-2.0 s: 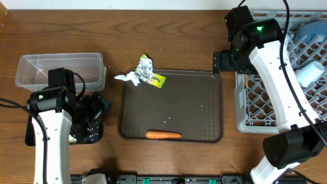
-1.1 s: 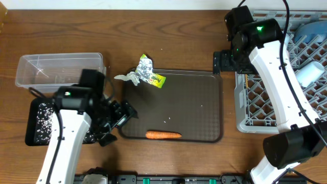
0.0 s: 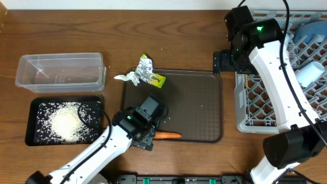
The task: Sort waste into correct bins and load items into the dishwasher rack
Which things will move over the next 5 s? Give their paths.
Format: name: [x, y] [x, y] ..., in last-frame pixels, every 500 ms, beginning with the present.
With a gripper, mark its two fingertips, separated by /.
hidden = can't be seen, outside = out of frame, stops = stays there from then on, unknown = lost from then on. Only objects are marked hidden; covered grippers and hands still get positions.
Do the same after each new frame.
orange carrot: [163, 135] [163, 135] [163, 133] [164, 130] [165, 127] [165, 127] [165, 127] [165, 128] [165, 128] [156, 125] [143, 120]
robot's left gripper: [150, 141]/[157, 116] [154, 140]/[162, 116] [157, 138]/[163, 114] [153, 135]/[160, 112] [153, 131]/[160, 109] [156, 132]/[163, 112] [156, 133]/[163, 115] [157, 134]/[164, 118] [157, 133]/[162, 122] [159, 130]/[161, 124] [154, 126]/[156, 120]

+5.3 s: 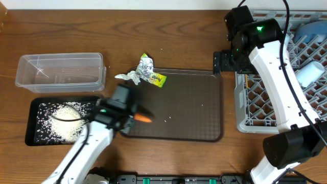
orange carrot: [134, 116] [96, 116] [66, 118] [61, 121] hidden hidden hidden [60, 121] stops
robot's left gripper: [128, 117]/[129, 111] [89, 119]/[90, 112] [58, 123]/[57, 115] [61, 125]/[61, 118] [69, 125]/[69, 112] [113, 126]/[118, 114] [131, 137]/[142, 127] [136, 139]/[157, 124] [135, 124]/[160, 112] [122, 92]/[144, 77] [133, 83]/[152, 67]

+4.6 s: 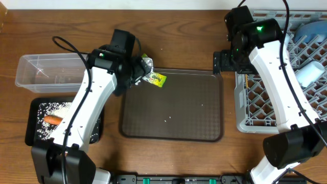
silver and yellow foil wrapper: [149, 72] [149, 72] [149, 72] [149, 72] [149, 72] [150, 71] [151, 71] [151, 71] [151, 72] [136, 68] [111, 63]
robot's left gripper: [125, 85]/[145, 69] [135, 83]/[153, 68] [149, 85]/[165, 70] [147, 86]/[161, 69] [146, 86]/[160, 70] [146, 85]/[158, 71] [148, 82]/[157, 72] [149, 82]/[155, 75] [151, 80]/[152, 78] [150, 77]/[151, 77] [142, 65]/[142, 64]

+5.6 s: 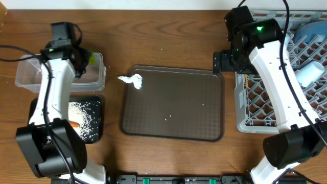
silver and yellow foil wrapper: [80, 57] [78, 74] stops
robot's left gripper: [78, 65]/[79, 63] [69, 78]/[81, 62] [107, 78]/[120, 64] [120, 86]/[131, 71] [131, 87]/[139, 71] [136, 88]/[145, 74] [132, 87]/[140, 75] [135, 83]/[135, 83] [121, 64]/[122, 63] [74, 67]/[75, 64] [70, 74]/[79, 57]

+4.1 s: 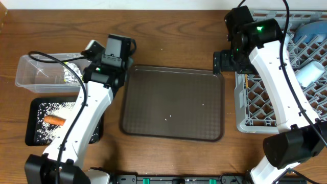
robot's left gripper: [114, 62]/[115, 62] [69, 67]/[70, 64] [70, 77]/[81, 60] [76, 109]/[90, 84] [82, 154]/[99, 126] [83, 154]/[100, 126] [82, 153]/[104, 129] [83, 145]/[105, 123] [76, 116]/[100, 102] [89, 103]/[113, 97] [85, 107]/[108, 99]

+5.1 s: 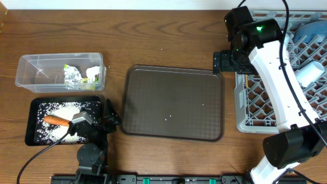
robot's right gripper: [218, 71]/[247, 71] [218, 71]/[247, 71] [218, 71]/[247, 71] [218, 71]/[247, 71] [218, 71]/[247, 71] [218, 70]/[247, 71] [228, 67]/[258, 68] [251, 58]/[289, 62] [240, 82]/[269, 85] [242, 101]/[267, 104] [242, 103]/[265, 105]

